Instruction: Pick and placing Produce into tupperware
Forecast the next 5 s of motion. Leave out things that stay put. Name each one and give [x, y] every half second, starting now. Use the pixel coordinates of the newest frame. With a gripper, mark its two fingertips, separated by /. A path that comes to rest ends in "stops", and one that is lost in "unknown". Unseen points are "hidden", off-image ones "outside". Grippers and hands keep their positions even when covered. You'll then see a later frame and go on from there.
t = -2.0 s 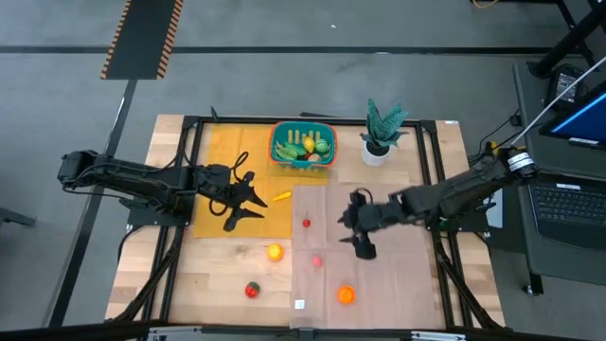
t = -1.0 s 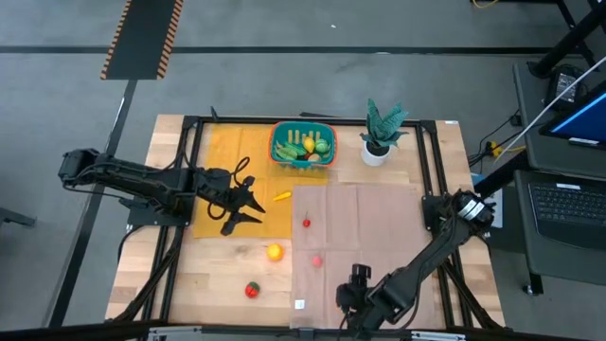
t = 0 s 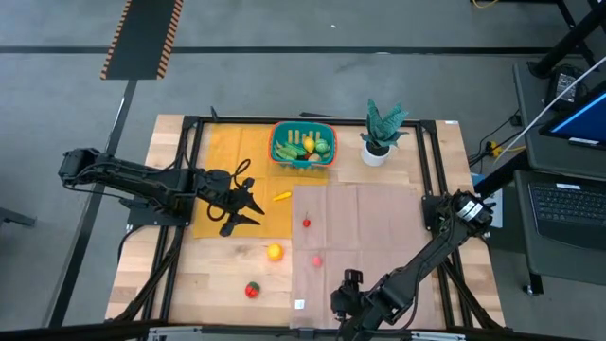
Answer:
robot's right gripper: [336, 317]/[337, 297] [342, 306]/[344, 287] [343, 305]/[345, 287] [345, 305]/[347, 287] [347, 306]/[349, 287] [351, 305]/[352, 286] [350, 304]/[352, 286] [349, 303]/[351, 286] [345, 302]/[348, 285] [340, 290]/[343, 273] [309, 285]/[316, 269]

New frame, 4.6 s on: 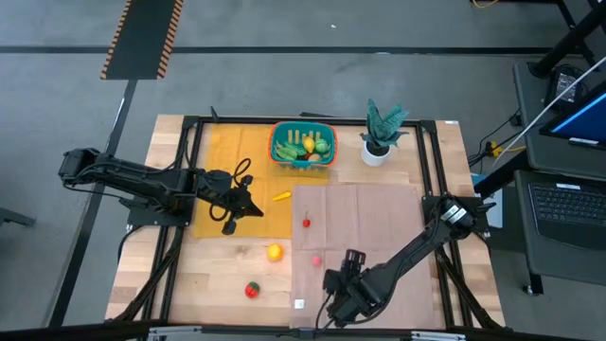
orange toy fruit: hidden hidden [312, 226] [308, 209] [291, 179] [285, 148] [288, 140] [300, 143] [308, 144] stops
robot's right gripper: [338, 288]/[342, 271] [304, 284]/[311, 267] [304, 245]/[316, 234] [302, 208]/[315, 200] [283, 180]/[297, 172] [278, 147]/[291, 138] [283, 141]/[293, 131] [296, 150]/[302, 137] [309, 156]/[311, 143] [310, 150]/[313, 137] [303, 148]/[305, 135]

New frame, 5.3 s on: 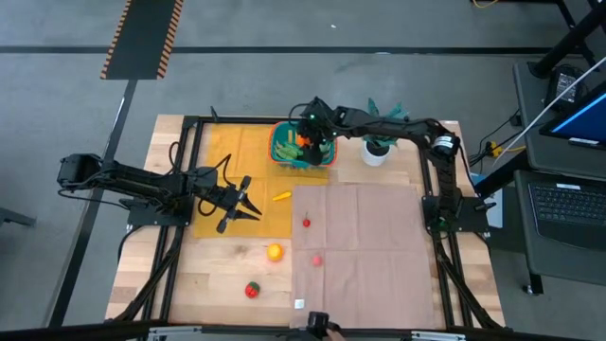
orange toy fruit: [303, 140] [302, 144] [303, 146] [304, 148] stops
robot's left gripper: [262, 215]/[260, 219] [262, 215]/[260, 219] [262, 215]/[260, 219] [262, 215]/[260, 219] [263, 212]/[262, 216] [263, 212]/[262, 216] [265, 206]/[264, 210] [275, 192]/[275, 196] [286, 185]/[286, 189] [284, 186]/[285, 194] [281, 193]/[281, 201]
robot's right gripper: [301, 149]/[304, 136] [299, 152]/[301, 140] [299, 151]/[304, 135] [300, 151]/[305, 134] [302, 146]/[307, 126] [308, 184]/[313, 163] [320, 219]/[321, 197] [325, 215]/[327, 193] stops

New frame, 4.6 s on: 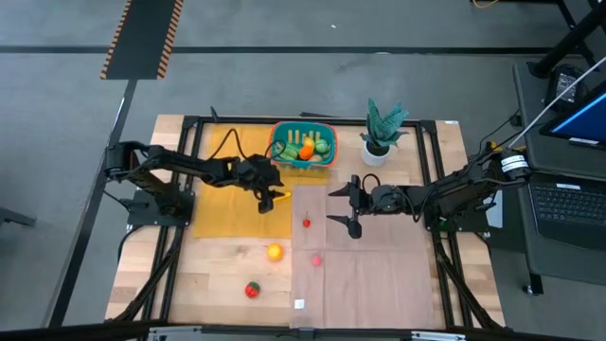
small yellow toy corn: [282, 196] [282, 196] [282, 196] [282, 196] [282, 196] [282, 196] [283, 193] [285, 195] [285, 187] [284, 173] [283, 165]
robot's left gripper: [284, 187]/[285, 195] [280, 193]/[281, 201] [280, 196]/[280, 202] [278, 197]/[278, 201] [278, 197]/[278, 198] [278, 198]/[278, 198] [279, 193]/[279, 194] [282, 196]/[282, 196] [281, 194]/[281, 194] [283, 177]/[283, 177] [283, 168]/[283, 168]
robot's right gripper: [327, 216]/[328, 196] [327, 216]/[328, 196] [327, 216]/[328, 196] [327, 216]/[328, 196] [327, 216]/[328, 196] [327, 216]/[328, 196] [327, 217]/[328, 196] [327, 217]/[328, 196] [322, 215]/[324, 194] [313, 215]/[315, 194] [309, 196]/[315, 178]

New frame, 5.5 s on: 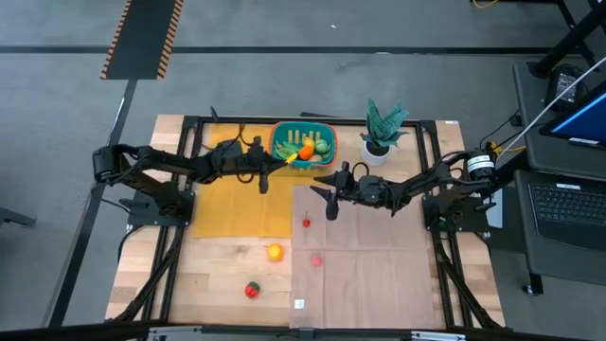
small yellow toy corn: [290, 159] [293, 155] [291, 146] [297, 138] [299, 140] [298, 144] [296, 146] [293, 140] stops
robot's left gripper: [288, 163]/[288, 163] [289, 158]/[289, 159] [286, 150]/[286, 150] [292, 141]/[292, 141] [292, 140]/[292, 140] [292, 146]/[292, 146] [293, 147]/[294, 152] [285, 143]/[286, 150] [270, 184]/[269, 191] [263, 208]/[263, 213] [267, 220]/[265, 223]

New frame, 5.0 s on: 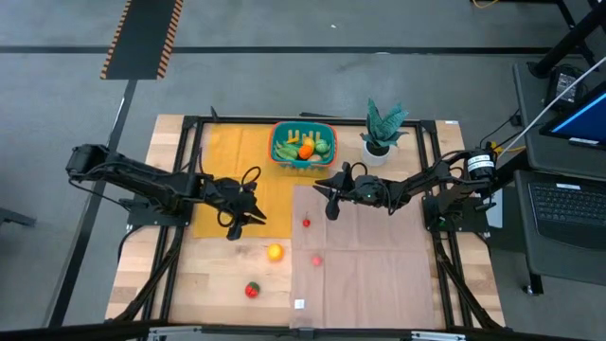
robot's right gripper: [313, 186]/[315, 182] [312, 194]/[313, 190] [308, 213]/[308, 206] [308, 222]/[308, 209] [311, 236]/[309, 223] [311, 236]/[309, 223] [311, 239]/[309, 226] [309, 228]/[309, 214] stops

